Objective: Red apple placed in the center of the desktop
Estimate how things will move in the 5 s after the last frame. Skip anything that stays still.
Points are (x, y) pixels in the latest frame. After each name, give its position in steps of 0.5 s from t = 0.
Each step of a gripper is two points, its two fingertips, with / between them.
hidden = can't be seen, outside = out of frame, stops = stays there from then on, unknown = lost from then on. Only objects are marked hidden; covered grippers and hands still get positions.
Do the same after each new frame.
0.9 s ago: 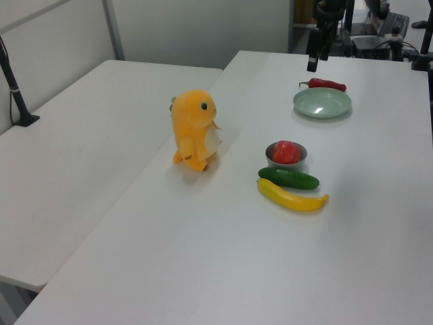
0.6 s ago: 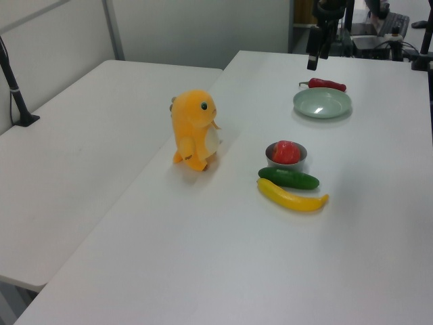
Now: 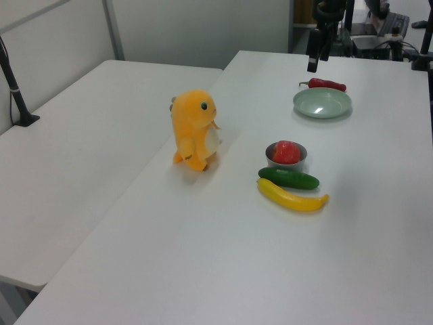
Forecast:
red apple: (286, 154) (286, 154) (286, 154) (286, 154) (286, 154) (285, 154) (284, 152) (307, 129) (330, 129) (327, 140) (325, 142)
gripper: (323, 61)/(312, 71) (311, 78)/(299, 90) (300, 101)/(292, 115) (292, 125)/(288, 142) (288, 138)/(286, 155) (284, 145)/(284, 159) (284, 144)/(283, 158) (301, 123)/(301, 137) (331, 117)/(336, 128) (324, 132)/(328, 143) (324, 135)/(326, 146)

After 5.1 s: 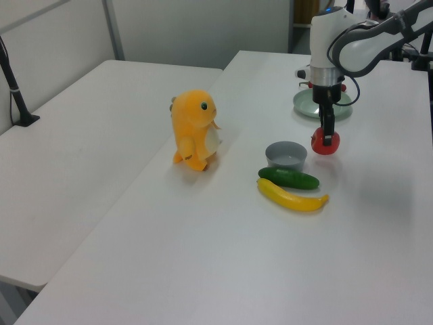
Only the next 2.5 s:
gripper: (325, 134)/(327, 145) (326, 136)/(328, 147) (325, 133)/(328, 146) (321, 97)/(317, 110) (310, 69)/(302, 80) (317, 55)/(309, 66)

